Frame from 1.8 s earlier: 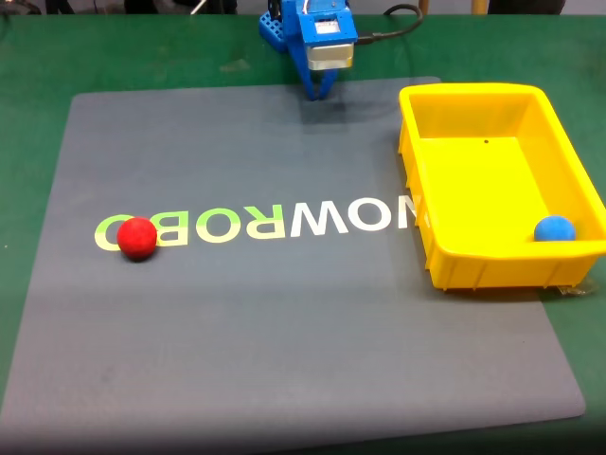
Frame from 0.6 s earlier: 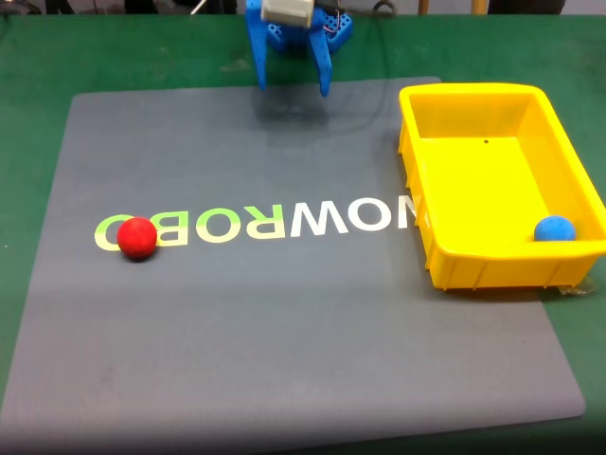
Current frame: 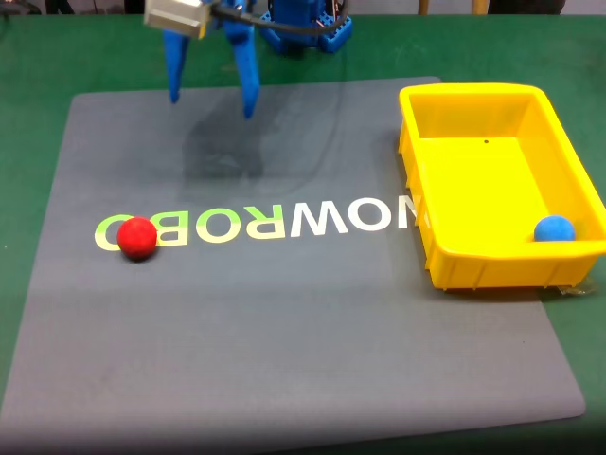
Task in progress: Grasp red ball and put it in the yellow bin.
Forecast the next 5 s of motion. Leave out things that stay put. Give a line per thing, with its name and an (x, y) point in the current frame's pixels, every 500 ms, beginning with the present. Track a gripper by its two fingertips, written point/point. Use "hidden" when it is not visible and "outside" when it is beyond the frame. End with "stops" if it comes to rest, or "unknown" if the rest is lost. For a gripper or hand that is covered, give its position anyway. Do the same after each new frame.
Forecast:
red ball: (137, 238) (137, 238) (137, 238) (131, 237) (156, 213) (237, 159) (319, 105) (478, 67) (518, 61) (521, 153) (511, 170)
blue gripper: (174, 102)/(248, 118) (148, 161)/(220, 176) (123, 211)/(195, 229) (109, 238)/(165, 255) (138, 224)/(175, 233) (217, 175)/(260, 179) (295, 126)/(346, 125) (458, 91)/(500, 83) (500, 85)/(539, 74) (501, 85)/(569, 57) (441, 95)/(494, 73)

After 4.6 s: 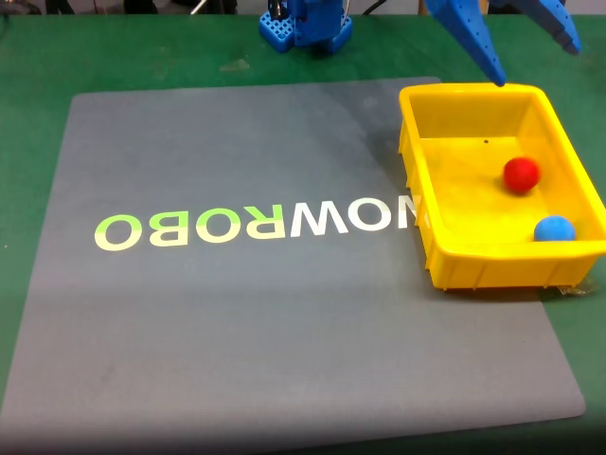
red ball: (522, 175) (508, 169) (494, 162) stops
blue gripper: (501, 85)/(577, 53) (426, 98)/(473, 78) (350, 111)/(369, 103) (313, 110)/(320, 108) (304, 102)/(311, 101) (299, 100)/(308, 99) stops

